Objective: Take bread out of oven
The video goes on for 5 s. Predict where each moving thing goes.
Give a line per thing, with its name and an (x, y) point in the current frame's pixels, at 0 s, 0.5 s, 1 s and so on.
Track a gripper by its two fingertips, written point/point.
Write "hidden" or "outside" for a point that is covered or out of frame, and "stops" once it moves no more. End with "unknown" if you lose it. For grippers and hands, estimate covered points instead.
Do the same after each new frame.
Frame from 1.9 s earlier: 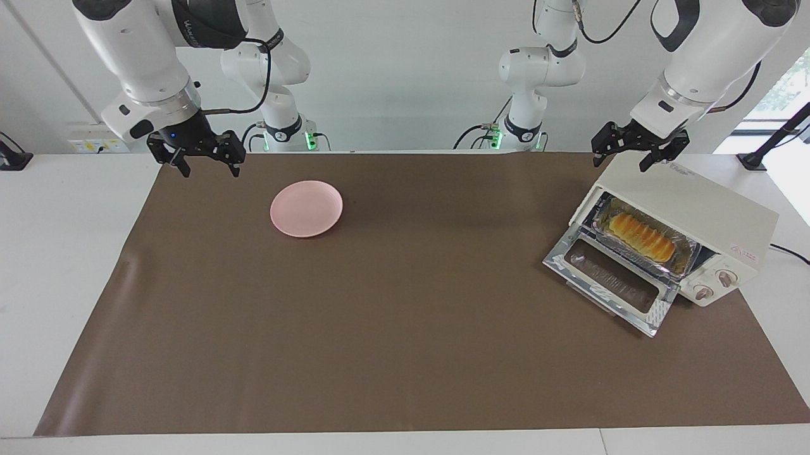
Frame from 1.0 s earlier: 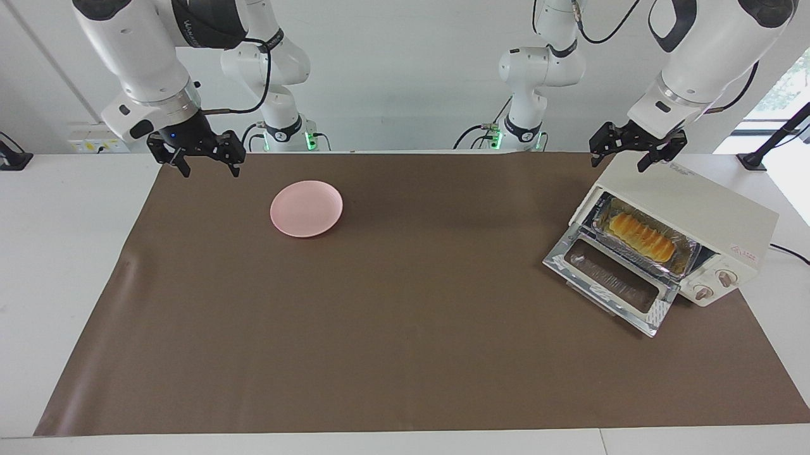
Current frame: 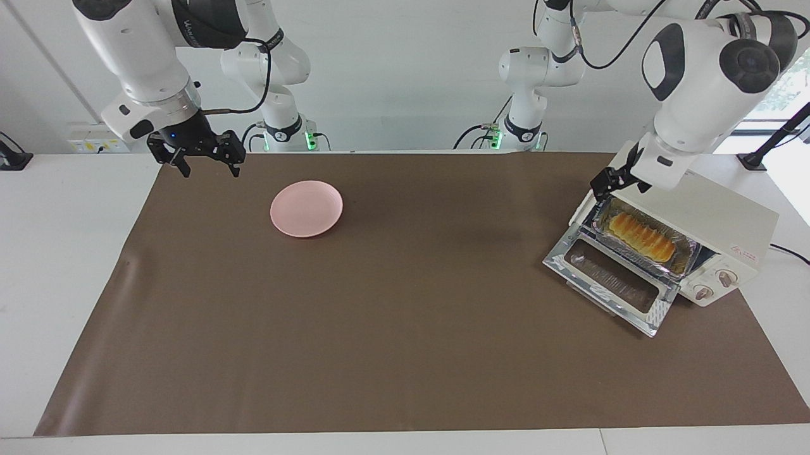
golden ridged bread loaf: (642, 236) (642, 236) (642, 236) (642, 236) (642, 236) (642, 236) (642, 241) (634, 256) (569, 267) (497, 255) (464, 244)
aluminium foil tray: (643, 239) (643, 239) (643, 239) (643, 239) (643, 239) (643, 239) (645, 242) (639, 255) (573, 265) (501, 253) (468, 241)
robot's left gripper: (600, 198)/(640, 190) (604, 252)/(634, 227) (609, 269)/(632, 240) (607, 268)/(631, 241) (605, 264)/(627, 238) (609, 262)/(625, 242) (611, 254)/(617, 247) (606, 256)/(607, 256) (536, 272)/(537, 271) (449, 246)/(450, 245) (427, 236)/(428, 235)

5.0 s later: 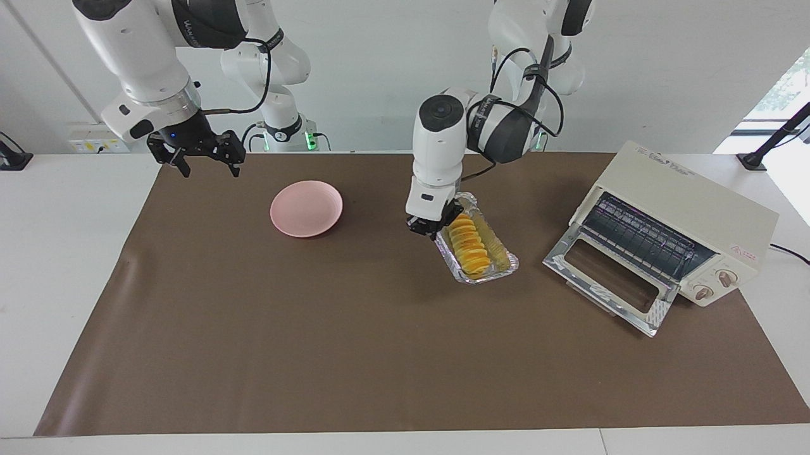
golden ridged bread loaf: (470, 244) (414, 243) (399, 250) (388, 255) (386, 259) (386, 259) (386, 259) (386, 259) (386, 259) (381, 265) (331, 280)
aluminium foil tray: (473, 241) (417, 240) (402, 246) (389, 251) (383, 254) (383, 254) (383, 254) (383, 254) (383, 254) (379, 260) (326, 274)
robot's left gripper: (432, 238)/(432, 237) (381, 236)/(382, 236) (368, 246)/(369, 246) (354, 249)/(356, 248) (353, 253)/(382, 243) (483, 212)/(525, 206) (591, 181)/(636, 179) (612, 154)/(655, 156) (598, 157)/(641, 161) stops
robot's right gripper: (189, 173)/(234, 173) (189, 173)/(234, 173) (187, 173)/(233, 173) (187, 173)/(233, 174) (190, 180)/(235, 179) (248, 219)/(290, 214) (323, 238)/(359, 234) (334, 248)/(368, 244) (342, 249)/(362, 247) (351, 249)/(352, 249) (288, 269)/(289, 269)

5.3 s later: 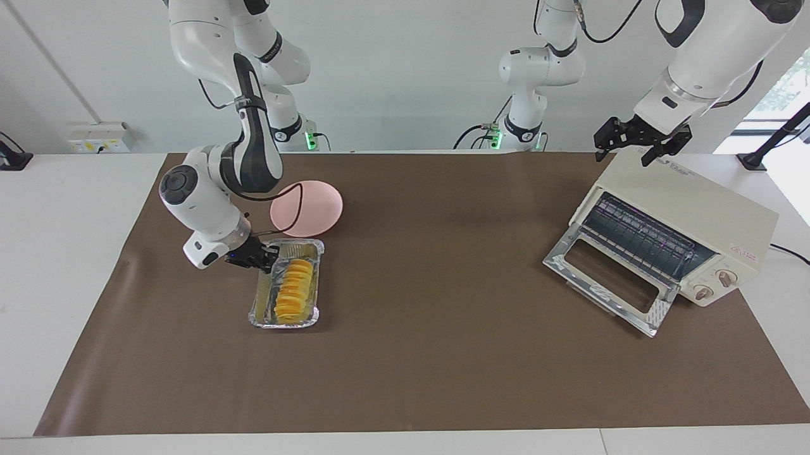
golden ridged bread loaf: (294, 291) (297, 292) (297, 292) (297, 292) (297, 292) (297, 292) (293, 279) (287, 231) (290, 208) (298, 202) (304, 207)
robot's right gripper: (267, 270)/(268, 270) (258, 266)/(276, 264) (272, 268)/(307, 264) (270, 274)/(304, 272) (275, 273)/(307, 270) (292, 276)/(302, 275) (295, 270)/(298, 269) (287, 214)/(290, 213) (289, 179)/(291, 179) (296, 185)/(299, 185) (304, 189)/(307, 189)

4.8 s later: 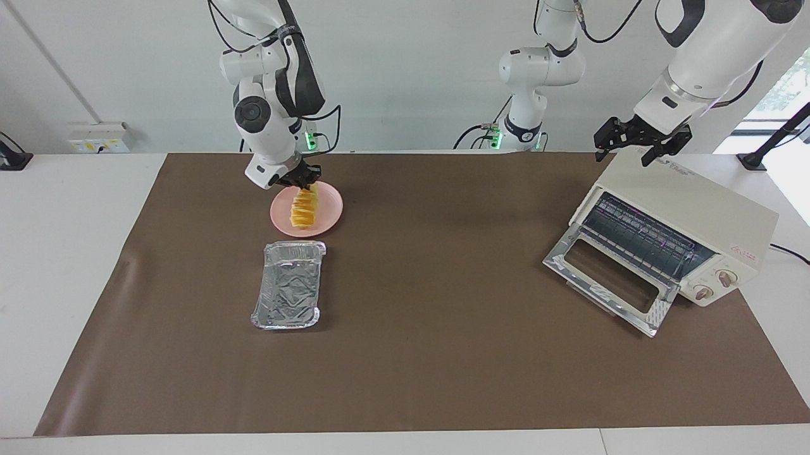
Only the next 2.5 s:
robot's right gripper: (304, 188)/(306, 188) (300, 190)/(310, 188) (282, 188)/(316, 184) (234, 170)/(276, 168) (211, 179)/(256, 178) (207, 177)/(251, 177)

